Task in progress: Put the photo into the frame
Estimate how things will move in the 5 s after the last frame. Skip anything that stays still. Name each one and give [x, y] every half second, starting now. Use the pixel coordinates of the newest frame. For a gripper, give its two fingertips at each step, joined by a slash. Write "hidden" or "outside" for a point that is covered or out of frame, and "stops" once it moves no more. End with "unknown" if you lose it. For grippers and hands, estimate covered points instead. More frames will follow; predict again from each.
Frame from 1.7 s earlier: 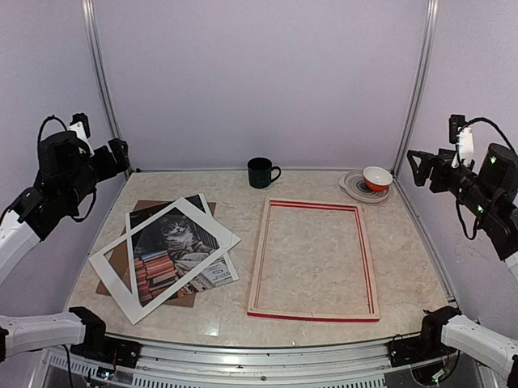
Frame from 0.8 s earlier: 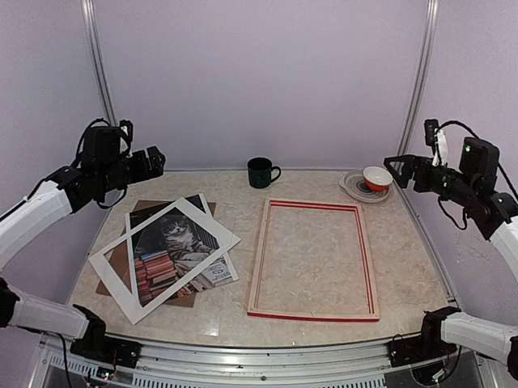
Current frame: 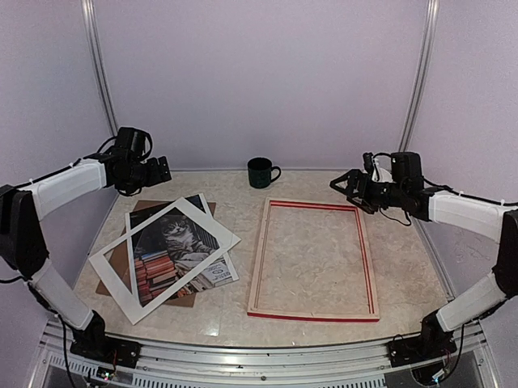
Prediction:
robot's left gripper: [142, 182]/[169, 172] [147, 196]/[174, 188] [151, 224]/[179, 217] [153, 238]/[180, 228] [157, 243]/[183, 232] [160, 247]/[186, 235] [163, 249]/[187, 235] [164, 248]/[189, 235] stops
robot's right gripper: [331, 184]/[346, 197] [265, 197]/[284, 206] [213, 220]/[234, 224] [213, 234]/[237, 240] [211, 238]/[235, 246] [211, 240]/[235, 250] [207, 241]/[230, 253] [211, 240]/[229, 256] [210, 233]/[227, 249] [212, 235]/[232, 249] [213, 225]/[233, 239]

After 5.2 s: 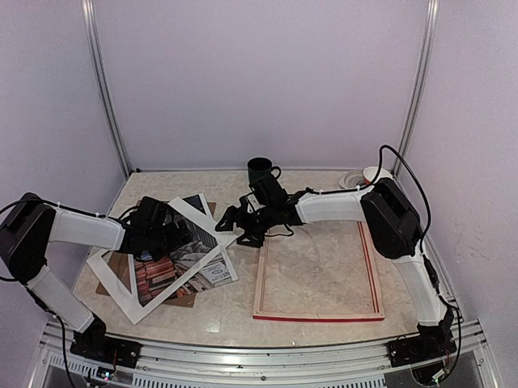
clear sheet: [168, 259] [168, 259] [168, 259] [168, 259] [168, 259] [168, 258] [166, 258] [166, 259] [166, 259] [179, 256] [215, 254]
robot's left gripper: [169, 249]/[192, 235] [169, 250]/[192, 235] [167, 250]/[190, 235] [166, 253]/[189, 238] [168, 252]/[190, 237] [169, 251]/[191, 236] [169, 252]/[191, 236] [169, 252]/[190, 237] [167, 245]/[188, 228] [161, 236]/[183, 219] [163, 232]/[185, 215]
robot's right gripper: [217, 227]/[237, 240] [220, 196]/[239, 208] [220, 208]/[237, 220] [210, 212]/[226, 225] [209, 211]/[225, 224] [209, 208]/[223, 221] [212, 224]/[225, 238] [208, 233]/[219, 246] [216, 244]/[218, 246] [224, 229]/[224, 229] [263, 218]/[263, 218]

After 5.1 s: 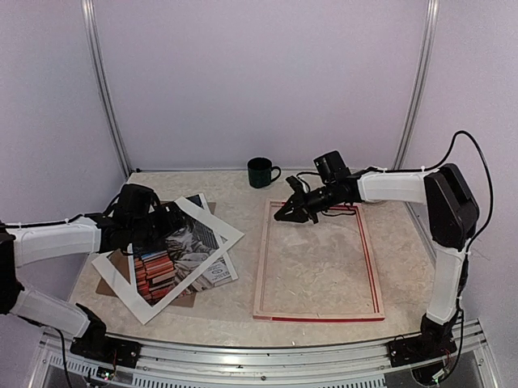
white mat board: [166, 256] [184, 259] [187, 263] stops
clear sheet: [223, 254] [270, 254] [279, 256] stops
robot's left gripper: [165, 233]/[188, 217] [176, 237]/[200, 223] [179, 244]/[203, 230] [200, 243]/[225, 232] [211, 249]/[236, 239] [216, 252]/[241, 242] [218, 252]/[243, 243] [220, 252]/[242, 243] [221, 251]/[243, 242] stops
robot's right gripper: [275, 217]/[275, 217] [317, 218]/[317, 218] [328, 221]/[328, 221] [329, 224]/[330, 225] [327, 230]/[332, 235] [326, 241]/[333, 250] [328, 242]/[335, 252] [327, 252]/[334, 262] [319, 255]/[326, 266] [318, 260]/[321, 268] [317, 257]/[318, 260]

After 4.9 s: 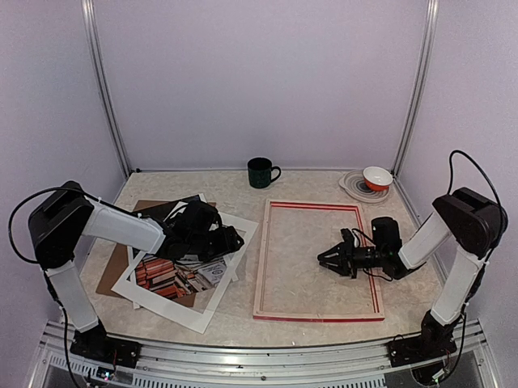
clear sheet: [281, 259] [281, 255] [294, 256] [302, 256] [307, 257] [313, 257] stops
robot's right gripper: [318, 258]/[319, 262] [315, 245]/[316, 245] [328, 246]/[329, 246] [339, 243]/[339, 243] [344, 245]/[345, 246] [347, 246]/[348, 247] [349, 247]/[350, 248] [349, 248]/[351, 250] [351, 247]/[353, 249] stops

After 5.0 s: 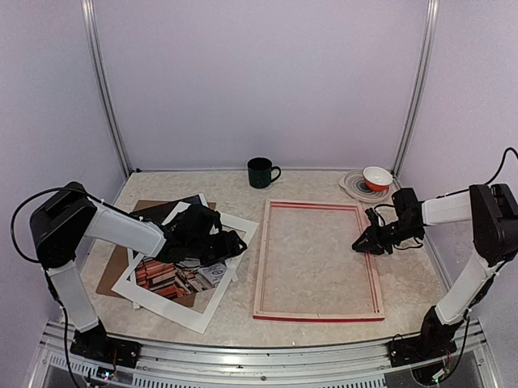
robot's left gripper: [227, 255]/[246, 247] [227, 255]/[246, 248] [227, 255]/[246, 248] [227, 256]/[246, 248] [228, 255]/[247, 248] [228, 256]/[248, 247] [229, 256]/[248, 248] [229, 256]/[249, 248] [230, 256]/[249, 247] [226, 255]/[247, 246] [211, 244]/[231, 233]
robot's right gripper: [354, 247]/[356, 249] [355, 247]/[358, 249] [355, 247]/[359, 249] [355, 246]/[359, 249] [354, 246]/[360, 250] [355, 245]/[361, 249] [357, 244]/[364, 247] [356, 243]/[365, 247] [361, 239]/[373, 242] [362, 239]/[374, 243] [351, 237]/[363, 242]

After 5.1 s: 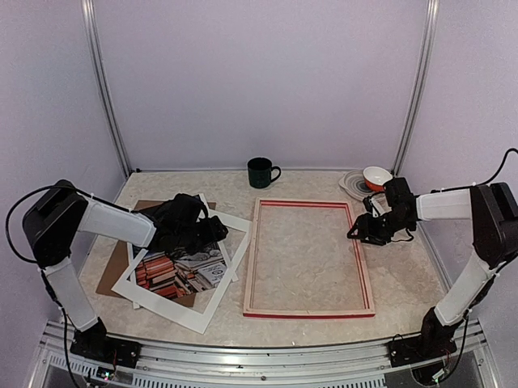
red-edged wooden picture frame: [307, 258] [307, 258] [307, 258] [307, 258] [307, 258] [307, 258] [307, 258] [307, 258] [309, 258] [313, 257] [318, 256]
robot's left gripper: [206, 241]/[227, 230] [188, 228]/[213, 216] [182, 235]/[212, 231] [170, 230]/[195, 217] [165, 237]/[189, 222] [156, 239]/[179, 223] [155, 239]/[177, 222] [161, 240]/[182, 222] [149, 236]/[169, 217] [145, 233]/[164, 214] [162, 225]/[183, 206]
robot's right gripper: [348, 236]/[360, 240] [350, 226]/[364, 230] [307, 203]/[321, 206] [236, 211]/[253, 212] [217, 229]/[236, 232] [221, 238]/[242, 241] [223, 242]/[244, 245] [222, 240]/[244, 245] [223, 239]/[246, 244] [226, 239]/[249, 244] [230, 237]/[254, 242]

